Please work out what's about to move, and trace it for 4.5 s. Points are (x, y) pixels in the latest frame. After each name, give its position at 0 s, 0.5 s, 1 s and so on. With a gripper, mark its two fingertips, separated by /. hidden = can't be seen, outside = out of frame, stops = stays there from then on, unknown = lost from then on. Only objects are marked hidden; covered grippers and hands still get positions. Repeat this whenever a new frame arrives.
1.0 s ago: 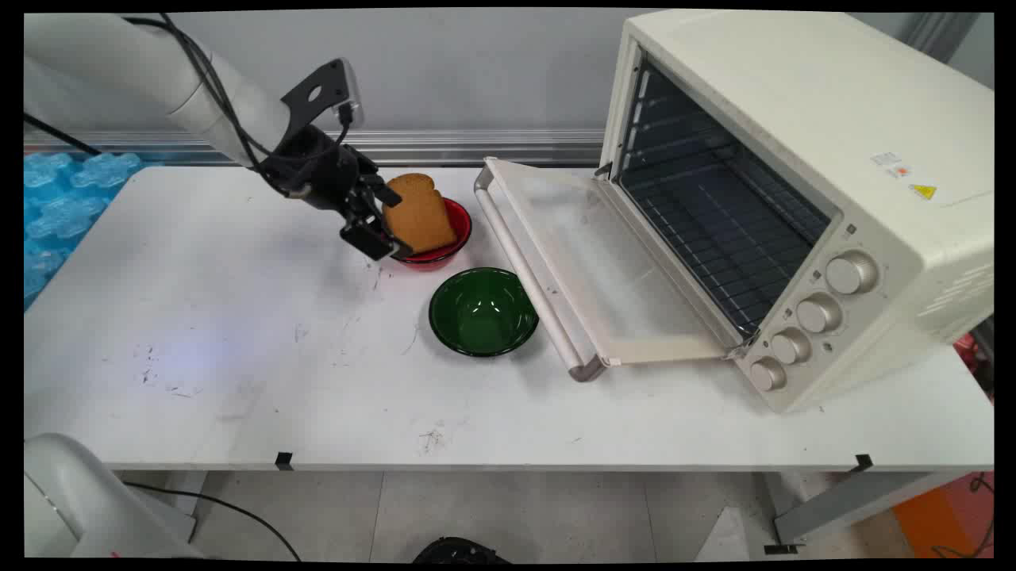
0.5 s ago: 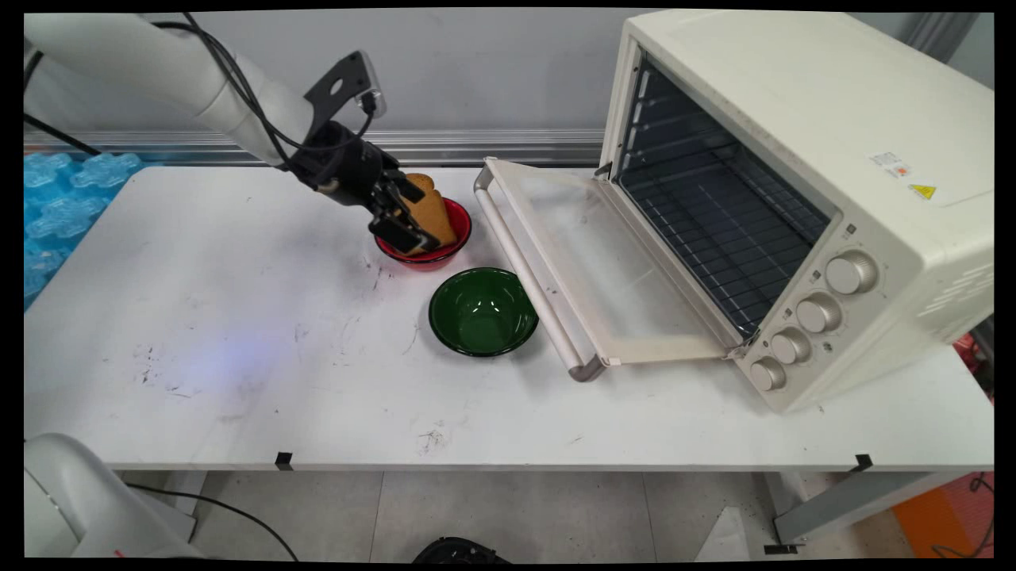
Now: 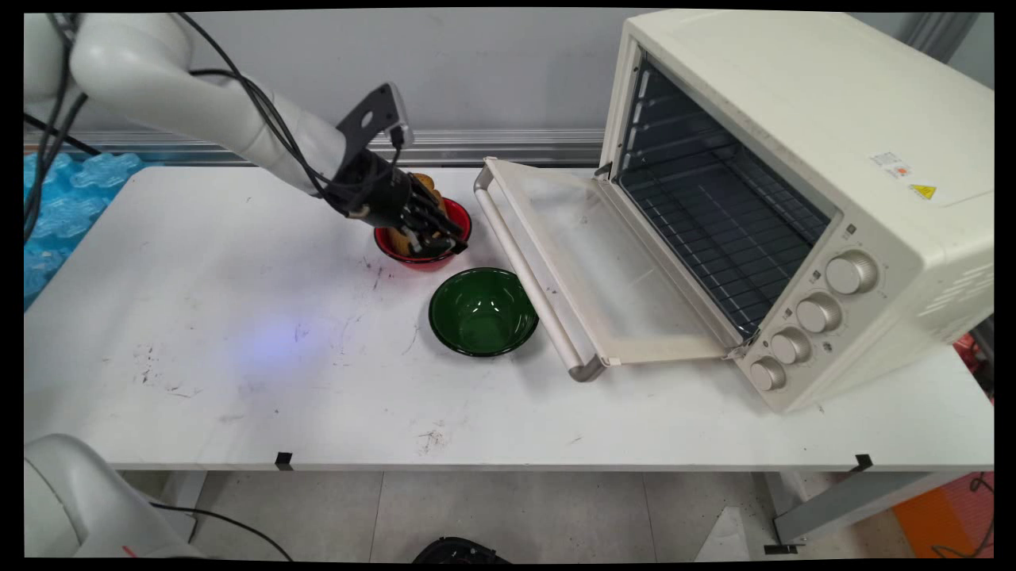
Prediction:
toaster oven glass door: (599, 262) (599, 262) (599, 262) (599, 262) (600, 260) (602, 256) (608, 249) (629, 234) (656, 215) (682, 196)
black robot gripper: (459, 233)/(462, 246) (478, 247)/(474, 255) (491, 252)/(486, 260) (499, 252)/(496, 260) (507, 251)/(504, 259) (513, 245)/(508, 253) (519, 232)/(514, 240) (536, 209)/(531, 217) (556, 182)/(551, 191) (577, 156)/(571, 165)

